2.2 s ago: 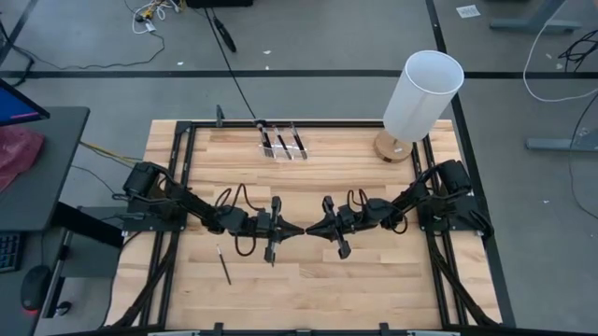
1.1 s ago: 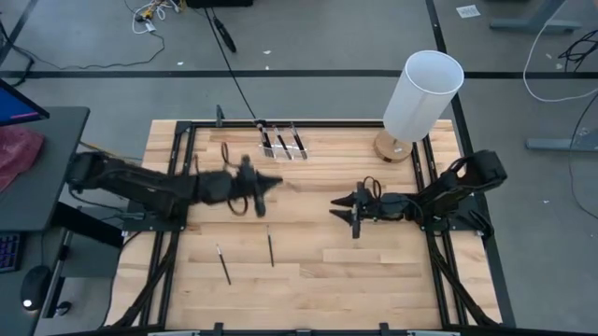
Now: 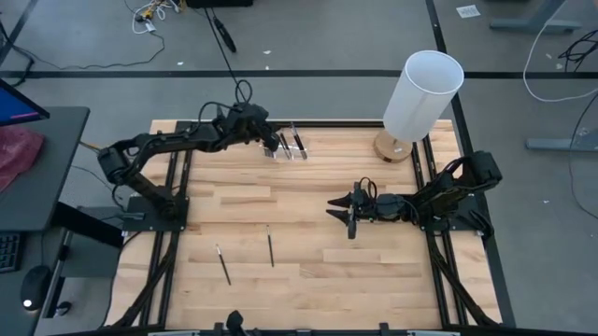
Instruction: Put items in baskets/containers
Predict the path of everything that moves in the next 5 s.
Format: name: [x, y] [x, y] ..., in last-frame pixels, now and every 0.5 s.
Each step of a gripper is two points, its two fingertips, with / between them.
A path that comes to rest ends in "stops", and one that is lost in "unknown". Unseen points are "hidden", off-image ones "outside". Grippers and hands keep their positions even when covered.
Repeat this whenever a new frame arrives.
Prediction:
black brush with silver tip: [223, 264] [223, 264] [223, 264] [223, 264] [223, 264] [223, 264] [223, 264] [223, 264] [227, 260] [244, 248] [252, 260]
robot's left gripper: [279, 127]/[279, 127] [279, 127]/[280, 128] [273, 114]/[279, 119] [276, 164]/[279, 170] [263, 209]/[267, 214] [256, 227]/[260, 232] [223, 258]/[228, 261] [211, 274]/[219, 276] [217, 261]/[228, 263] [229, 239]/[236, 241] [255, 248]/[260, 258]
robot's right gripper: [326, 211]/[328, 203] [326, 211]/[328, 203] [326, 212]/[328, 205] [328, 216]/[329, 209] [328, 219]/[330, 211] [322, 231]/[323, 222] [320, 225]/[323, 217] [319, 214]/[322, 206] [319, 210]/[322, 201] stops

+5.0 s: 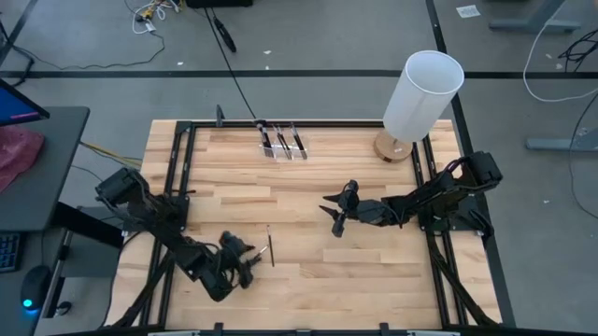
black brush with silver tip: [252, 260] [255, 262] [248, 255] [246, 248] [260, 240] [279, 232] [290, 228] [298, 220] [320, 183] [312, 163] [304, 142]
black brush with silver tip: [270, 245] [270, 245] [272, 245] [281, 245] stops
robot's left gripper: [255, 248]/[260, 258] [255, 250]/[261, 260] [252, 248]/[253, 250] [250, 249]/[250, 249] [269, 233]/[270, 234] [297, 226]/[298, 227] [297, 226]/[297, 227] [296, 223]/[297, 226] [282, 210]/[286, 224] stops
robot's right gripper: [319, 206]/[323, 198] [319, 206]/[323, 198] [319, 204]/[323, 196] [319, 203]/[322, 195] [316, 221]/[317, 212] [296, 233]/[296, 225] [301, 228]/[302, 219] [301, 224]/[301, 224] [320, 171]/[320, 171] [309, 136]/[309, 136] [309, 138]/[309, 137]

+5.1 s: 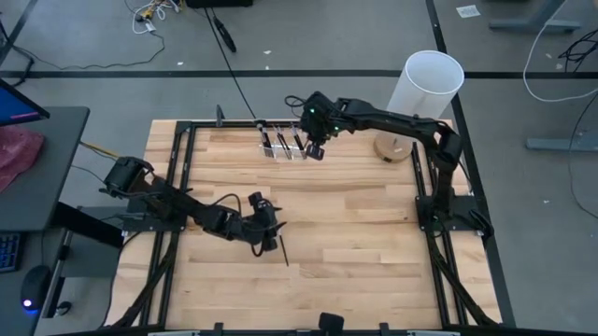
black brush with silver tip: [282, 245] [282, 245] [282, 245] [282, 245] [284, 244] [291, 240] [298, 239] [302, 238] [303, 236] [305, 227] [312, 222]
robot's left gripper: [282, 209]/[286, 222] [283, 209]/[287, 221] [281, 212]/[285, 224] [270, 224]/[276, 233] [284, 237]/[291, 243] [284, 237]/[286, 240] [297, 238]/[299, 243] [300, 232]/[302, 238] [302, 232]/[302, 233] [303, 225]/[303, 226] [319, 220]/[319, 221]
robot's right gripper: [309, 138]/[309, 138] [297, 130]/[300, 124] [297, 128]/[301, 118] [309, 182]/[311, 175] [329, 204]/[329, 199] [329, 209]/[329, 204] [329, 208]/[329, 204] [329, 208]/[329, 204] [329, 206]/[329, 202] [336, 229]/[336, 226] [328, 227]/[330, 218]

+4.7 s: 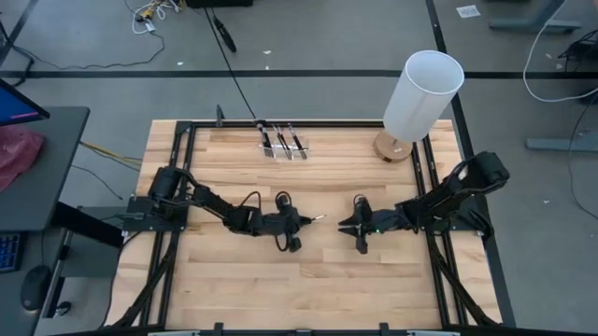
black brush with silver tip: [306, 222] [315, 222] [317, 222] [317, 220] [317, 219] [311, 206] [297, 171] [282, 136] [283, 140] stops
robot's left gripper: [309, 220]/[310, 221] [320, 222]/[320, 223] [320, 222]/[320, 225] [318, 215]/[320, 226] [322, 219]/[322, 222] [317, 213]/[317, 214] [293, 154]/[293, 154] [285, 130]/[286, 131] [285, 132]/[287, 133] [283, 127]/[289, 131] [275, 160]/[279, 165]
robot's right gripper: [338, 230]/[338, 225] [321, 227]/[322, 217] [325, 223]/[325, 222] [320, 219]/[320, 219] [320, 218]/[321, 217] [327, 210]/[329, 204] [339, 210]/[343, 201] [338, 209]/[341, 200] [338, 211]/[340, 202] [338, 211]/[340, 203] [340, 232]/[340, 224]

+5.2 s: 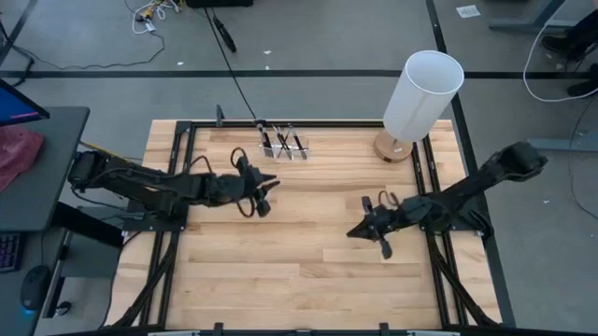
robot's left gripper: [276, 175]/[279, 180] [276, 178]/[277, 181] [277, 177]/[277, 178] [249, 167]/[249, 167] [229, 167]/[229, 167] [226, 170]/[226, 170] [232, 184]/[232, 184] [233, 195]/[233, 195] stops
robot's right gripper: [346, 235]/[346, 234] [363, 209]/[363, 208] [367, 203]/[367, 203] [368, 187]/[368, 187] [373, 188]/[373, 188] stops

